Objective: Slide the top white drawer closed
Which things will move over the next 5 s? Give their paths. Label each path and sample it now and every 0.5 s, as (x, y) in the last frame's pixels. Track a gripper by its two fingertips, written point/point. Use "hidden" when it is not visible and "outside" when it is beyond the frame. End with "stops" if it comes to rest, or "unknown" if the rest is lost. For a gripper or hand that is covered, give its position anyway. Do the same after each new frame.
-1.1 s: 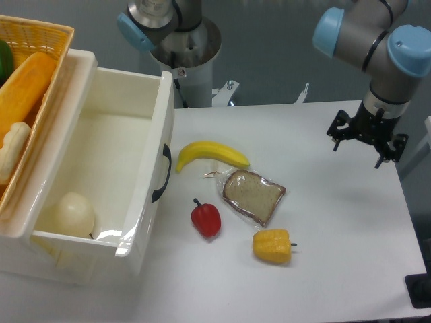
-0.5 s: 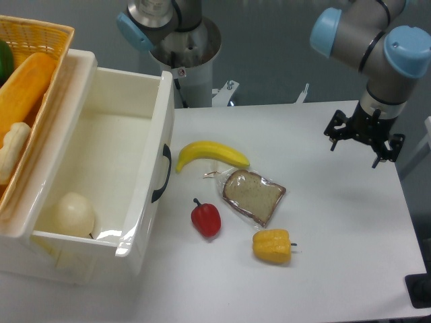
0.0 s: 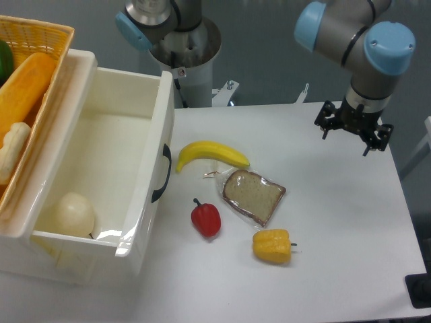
white drawer with black handle: (102, 164) (102, 164) (102, 164) (102, 164) (102, 164) (102, 164) (102, 164) (100, 163) (88, 162) (72, 161) (56, 160)
pale round pear: (74, 215) (74, 215) (74, 215) (74, 215) (74, 215) (74, 215) (74, 215) (71, 215) (59, 214) hidden hidden
gripper: (363, 152)/(326, 136) (349, 151)/(310, 139) (305, 165)/(287, 161) (261, 177)/(257, 176) (226, 184)/(222, 182) (198, 178)/(194, 176) (180, 177)/(175, 175) (172, 173)/(168, 171) (160, 170)/(155, 168) (142, 170)/(138, 168) (124, 167)/(119, 165)

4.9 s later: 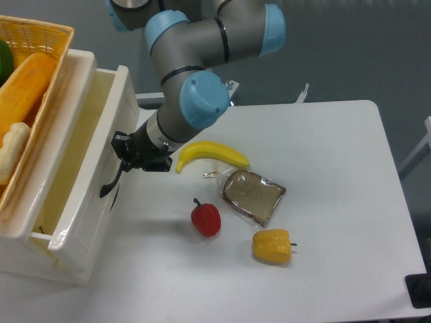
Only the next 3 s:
white drawer with black handle: (59, 160) (46, 159) (36, 157) stops
yellow wicker basket of food: (27, 101) (27, 101) (21, 100) stops
gripper: (126, 168)/(122, 166) (114, 165)/(108, 163) (102, 163)/(96, 160) (111, 167)/(99, 161) (184, 172)/(163, 166) (260, 172)/(230, 170) (331, 164)/(292, 167)

